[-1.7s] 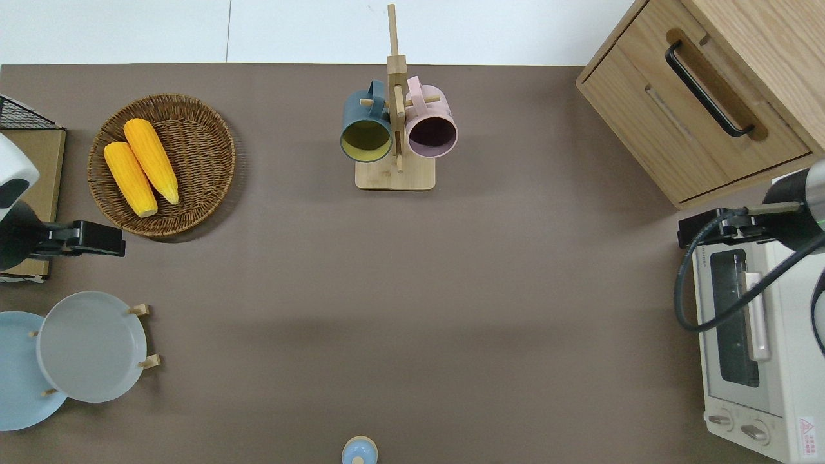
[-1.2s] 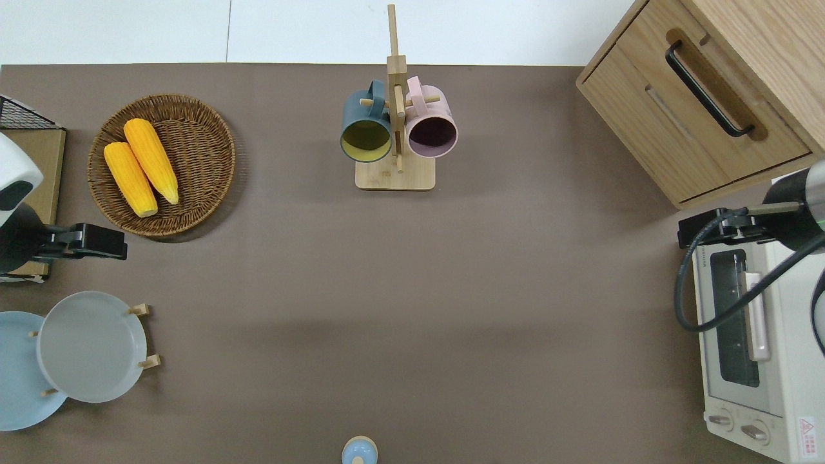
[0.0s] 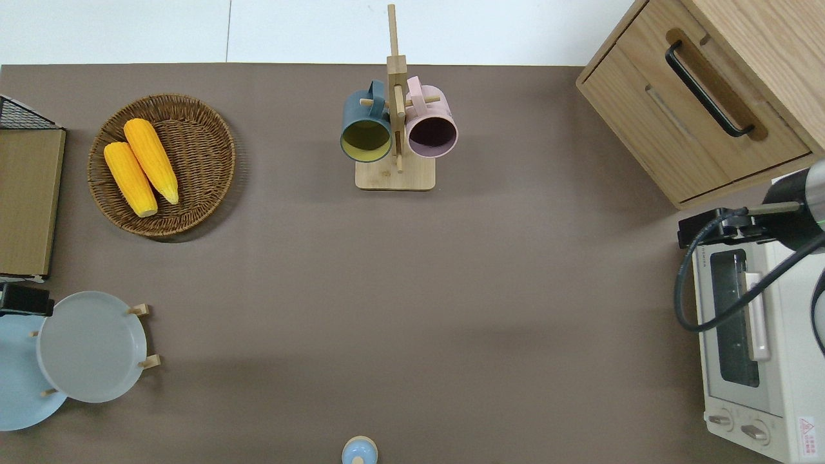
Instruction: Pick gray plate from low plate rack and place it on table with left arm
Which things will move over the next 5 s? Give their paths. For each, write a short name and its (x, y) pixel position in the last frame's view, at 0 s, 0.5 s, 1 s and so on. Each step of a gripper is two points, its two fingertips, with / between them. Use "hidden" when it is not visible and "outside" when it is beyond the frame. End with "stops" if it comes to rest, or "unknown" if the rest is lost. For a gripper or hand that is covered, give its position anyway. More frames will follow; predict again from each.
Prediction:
gray plate: (91, 347) (91, 347) (91, 347) (91, 347) (91, 347) (91, 347) (91, 347) (87, 347) (72, 347) (81, 346) (126, 343)
robot's left gripper: (49, 309)/outside (67, 327)/outside (69, 337)/(4, 341) (89, 340)/(28, 345) (90, 343)/(30, 348) (78, 345)/(53, 347) (71, 346)/(64, 346) (67, 347)/(61, 347) (45, 343)/(39, 344) (38, 346)/(31, 347) (99, 341)/(92, 343)

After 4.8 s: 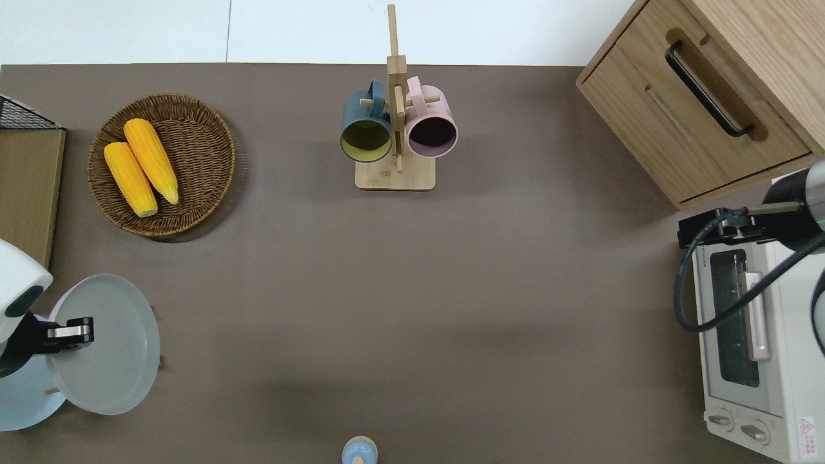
gray plate: (103, 344) (160, 340) (197, 340) (217, 349) (231, 349) (237, 350) (242, 350) (251, 346) stops
robot's left gripper: (75, 342)/(67, 344) (132, 339)/(126, 341) (170, 336)/(166, 338) (192, 344)/(189, 344) (210, 345)/(207, 345) (218, 346)/(215, 346) (222, 344)/(214, 343) (226, 340)/(194, 336) (210, 322)/(172, 319) (160, 309)/(109, 307) (93, 304)/(26, 308)

